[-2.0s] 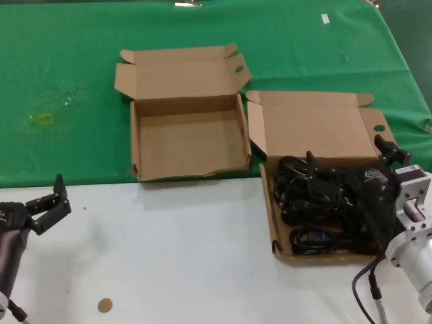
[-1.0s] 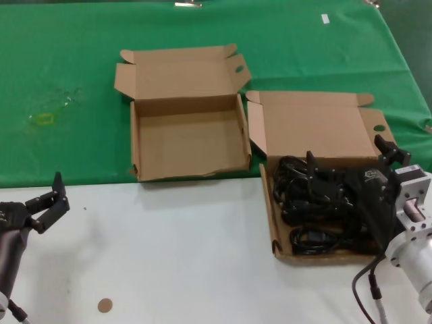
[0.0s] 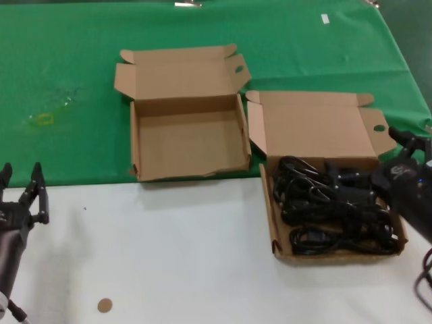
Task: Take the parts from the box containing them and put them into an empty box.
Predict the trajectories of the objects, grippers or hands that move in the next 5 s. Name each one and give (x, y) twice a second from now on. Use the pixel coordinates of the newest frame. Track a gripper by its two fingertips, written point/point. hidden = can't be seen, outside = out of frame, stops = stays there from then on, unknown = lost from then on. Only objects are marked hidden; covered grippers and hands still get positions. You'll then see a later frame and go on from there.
bundled black power cord: (335, 201) (335, 201) (335, 201) (335, 201) (335, 201) (335, 201) (335, 201) (333, 196) (325, 185) (295, 153) (249, 134)
robot's left gripper: (9, 171)/(42, 168) (21, 168)/(31, 167) stops
robot's right gripper: (331, 163)/(393, 132) (341, 180)/(391, 133) (331, 205)/(367, 148) (327, 235)/(356, 174) (330, 238)/(354, 182) (330, 231)/(349, 186) (330, 215)/(339, 195) (330, 205)/(334, 197) (330, 180)/(332, 174) (307, 145)/(309, 139) (244, 125)/(246, 119)

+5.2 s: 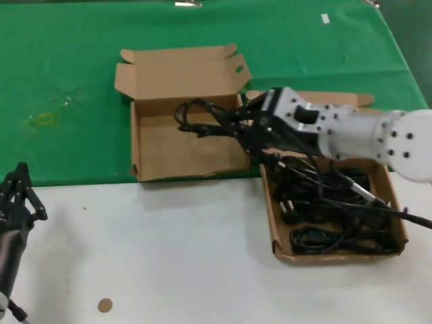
bundled black power cord: (226, 129) (199, 119) (191, 124) (189, 133) (188, 136) stops
robot's left gripper: (24, 168)/(28, 167) (24, 168)/(28, 167) (24, 168)/(28, 167) (24, 168)/(28, 167) (23, 168)/(29, 167) (17, 169)/(35, 168) outside/(49, 170) outside/(57, 173) outside/(61, 176) stops
robot's right gripper: (224, 121)/(226, 116) (191, 111)/(193, 105) (181, 109)/(183, 104) (185, 110)/(189, 100) (182, 113)/(192, 92) (185, 127)/(214, 87) (203, 133)/(248, 93) (234, 138)/(289, 105) (275, 145)/(336, 123) (304, 153)/(368, 137) (304, 153)/(368, 137)

